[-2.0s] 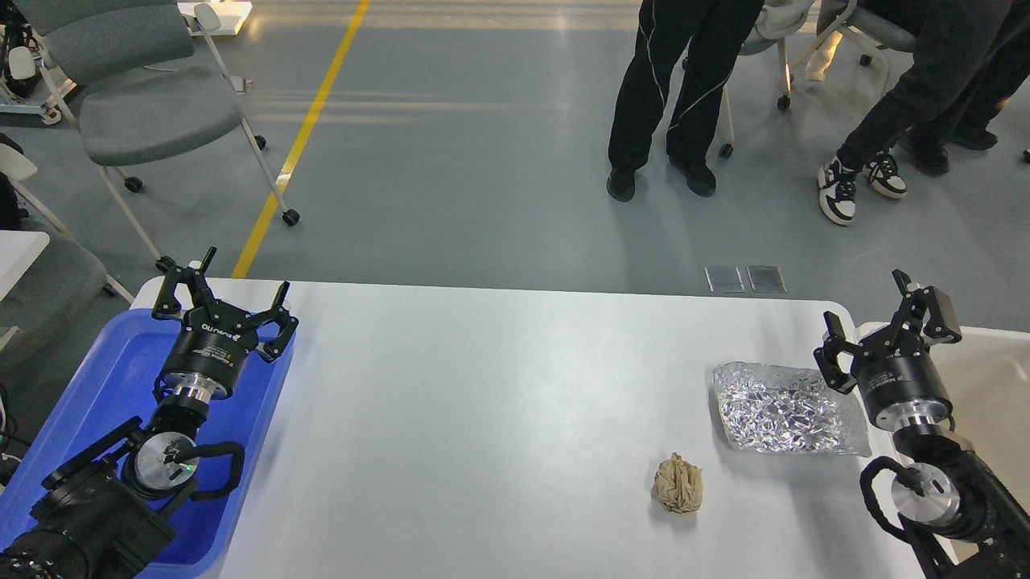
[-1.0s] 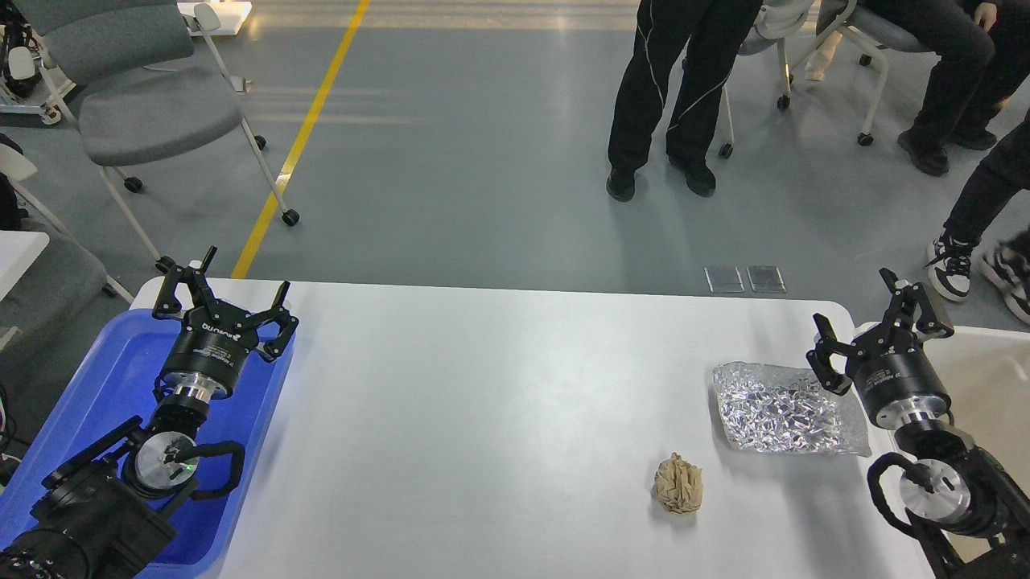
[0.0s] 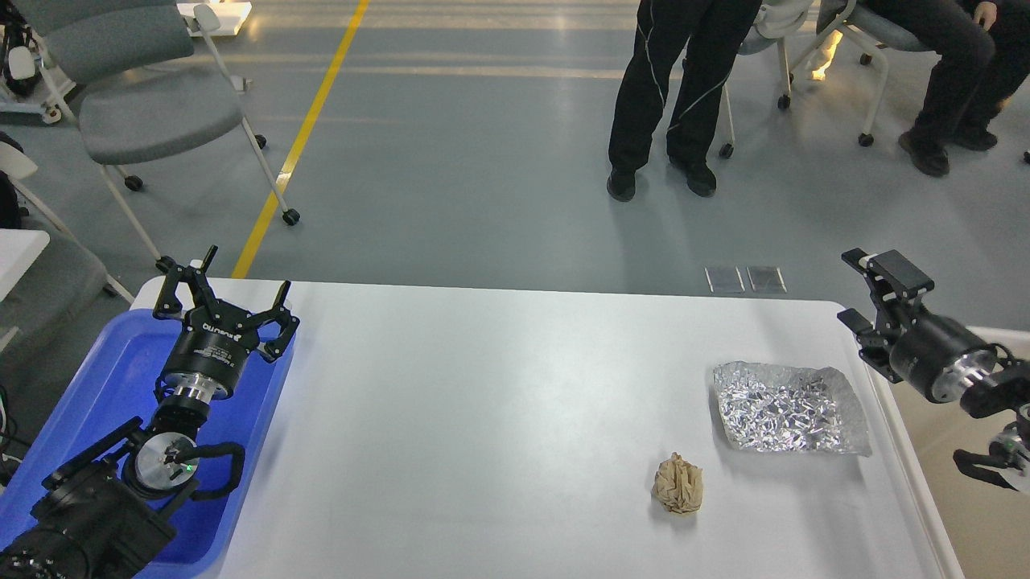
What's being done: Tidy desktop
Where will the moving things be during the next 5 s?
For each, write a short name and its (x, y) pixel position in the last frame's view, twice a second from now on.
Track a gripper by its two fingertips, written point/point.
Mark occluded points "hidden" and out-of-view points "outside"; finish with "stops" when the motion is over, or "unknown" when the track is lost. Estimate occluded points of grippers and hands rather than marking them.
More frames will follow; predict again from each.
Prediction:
robot's right gripper: (862, 241)/(853, 296) (845, 283)/(881, 318) (837, 342)/(890, 363) (813, 377)/(866, 387) (796, 394)/(851, 390) (802, 360)/(857, 357) (814, 370)/(870, 367) (816, 383)/(868, 379) (823, 388)/(860, 386) (842, 394)/(842, 394) (842, 398)/(842, 398)

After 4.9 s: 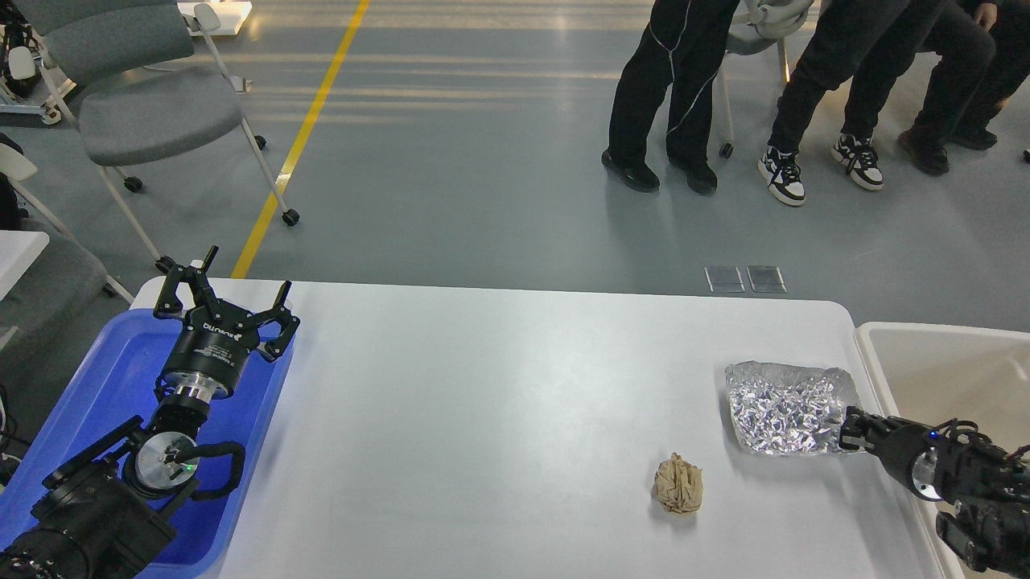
crumpled aluminum foil tray: (793, 409) (778, 392) (790, 366) (802, 340) (839, 324) (893, 321) (947, 318) (1010, 329) (1028, 388) (1028, 423) (1028, 438)
robot's right gripper: (844, 399)/(844, 399) (826, 379)/(826, 379) (811, 354)/(811, 354) (835, 327)/(835, 327) (884, 295)/(884, 295) (905, 285)/(905, 285) (1003, 305)/(1003, 305) outside outside outside outside

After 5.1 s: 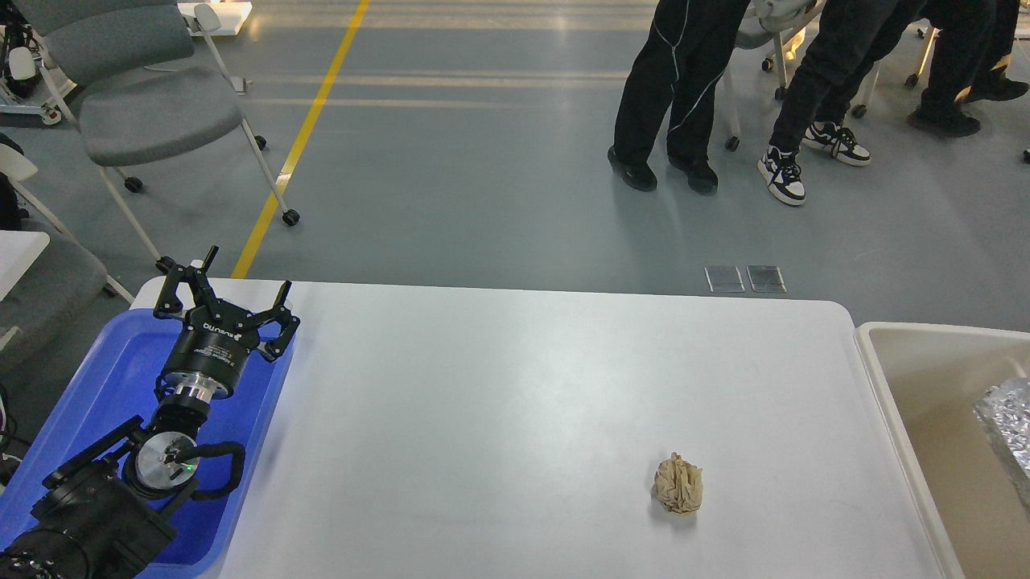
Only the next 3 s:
robot's right gripper: outside outside outside outside outside (962, 271)/(902, 314) (893, 274)/(831, 310)

